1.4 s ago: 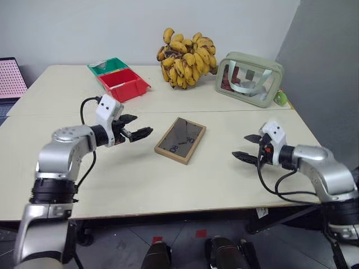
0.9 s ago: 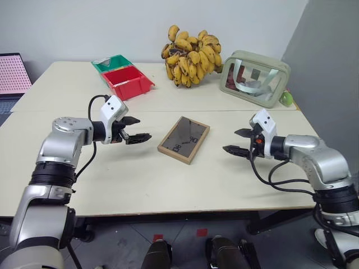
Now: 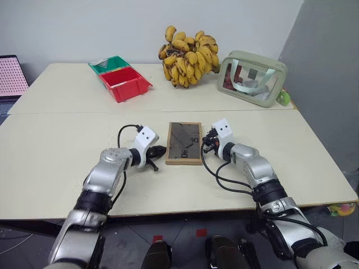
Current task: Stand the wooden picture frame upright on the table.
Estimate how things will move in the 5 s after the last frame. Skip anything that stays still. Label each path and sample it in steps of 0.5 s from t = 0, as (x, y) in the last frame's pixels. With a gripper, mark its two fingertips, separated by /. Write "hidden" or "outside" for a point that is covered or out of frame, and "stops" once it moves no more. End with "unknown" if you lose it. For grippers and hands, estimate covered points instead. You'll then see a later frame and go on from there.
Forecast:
wooden picture frame: (185, 143) (183, 150) (179, 152) (172, 151) (172, 152) (187, 145) (190, 127) (192, 122) (195, 130) (199, 136) (203, 140)
left gripper: (167, 148)/(166, 150) (159, 168)/(159, 170) (161, 166)/(165, 161) (173, 169)/(177, 160) (174, 168)/(177, 163) (180, 163)/(182, 159) (181, 149)/(183, 146) (182, 146)/(184, 143) (184, 151)/(187, 147) (187, 154)/(190, 150) (190, 154)/(193, 150)
right gripper: (204, 138)/(203, 141) (214, 146)/(212, 149) (209, 143)/(208, 144) (191, 149)/(190, 151) (211, 150)/(210, 151) (212, 119)/(215, 115) (191, 118)/(188, 116) (210, 119)/(204, 127) (232, 109)/(227, 130) (223, 114)/(221, 131) (216, 125)/(217, 134)

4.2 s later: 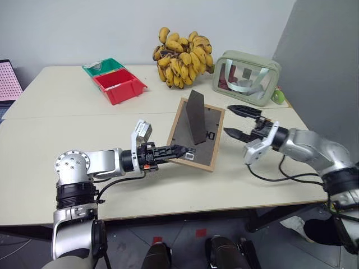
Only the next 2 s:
wooden picture frame: (196, 134) (201, 138) (201, 135) (185, 115) (180, 132)
left gripper: (185, 154)/(188, 150) (188, 154)/(192, 150) (182, 154)/(189, 152) (150, 153)/(169, 162) (144, 149)/(163, 159)
right gripper: (227, 107)/(223, 129) (220, 118)/(219, 132) (210, 126)/(210, 133) (190, 124)/(186, 128) (182, 141)/(178, 144)

